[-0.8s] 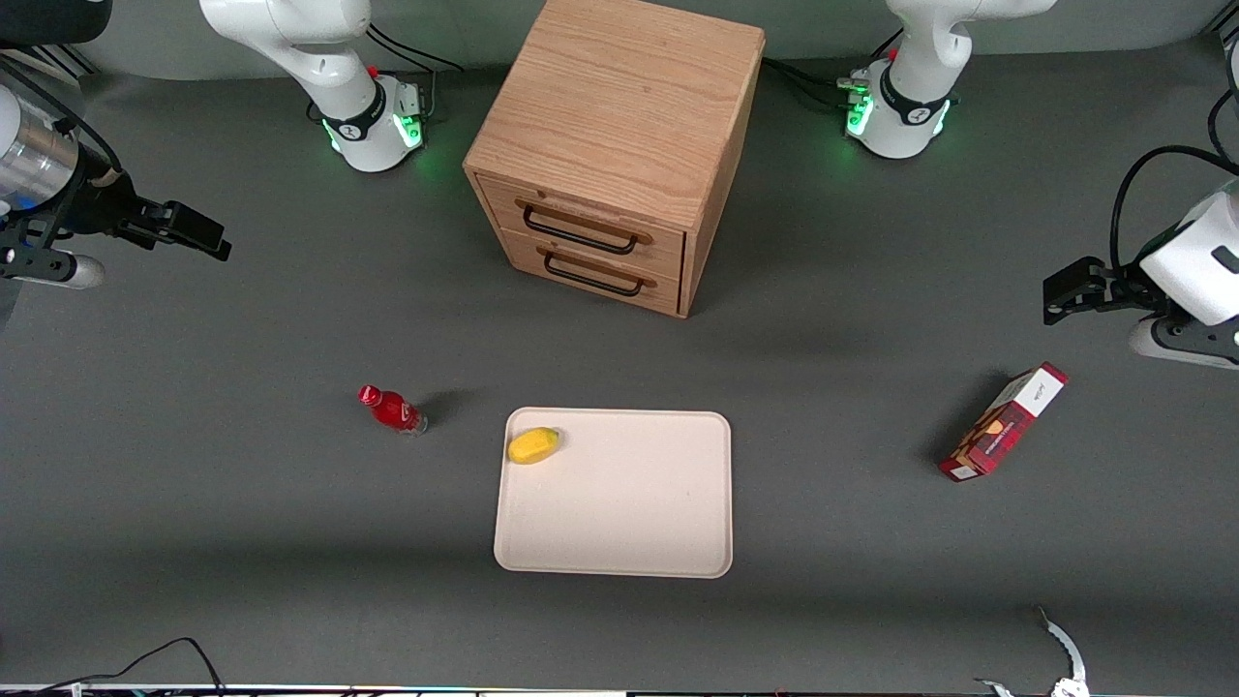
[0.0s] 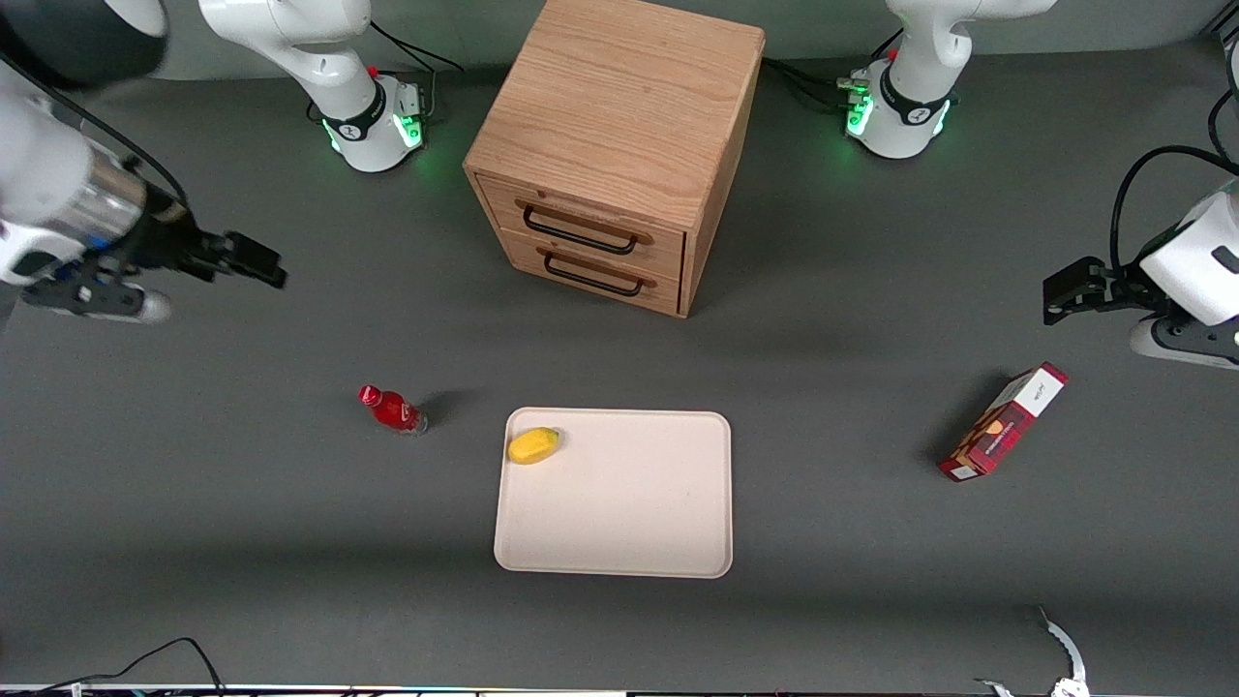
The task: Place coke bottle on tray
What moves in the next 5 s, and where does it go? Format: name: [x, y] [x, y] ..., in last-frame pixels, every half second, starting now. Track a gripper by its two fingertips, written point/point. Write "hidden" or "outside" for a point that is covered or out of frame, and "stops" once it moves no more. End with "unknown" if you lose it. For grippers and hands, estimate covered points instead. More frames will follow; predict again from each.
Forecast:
red coke bottle: [395, 410] [395, 410] [395, 410] [394, 410] [390, 410] [370, 403] [317, 372] [438, 446] [466, 470] [492, 492] [519, 515]
left gripper: [285, 281]/[279, 261] [323, 324]/[320, 306] [361, 367]/[361, 350] [392, 402]/[394, 387] [383, 400]/[387, 385] [360, 389]/[365, 373] [298, 351]/[302, 330] [420, 448]/[428, 430] [432, 453]/[441, 436] [441, 457]/[452, 441] [451, 461]/[463, 445]

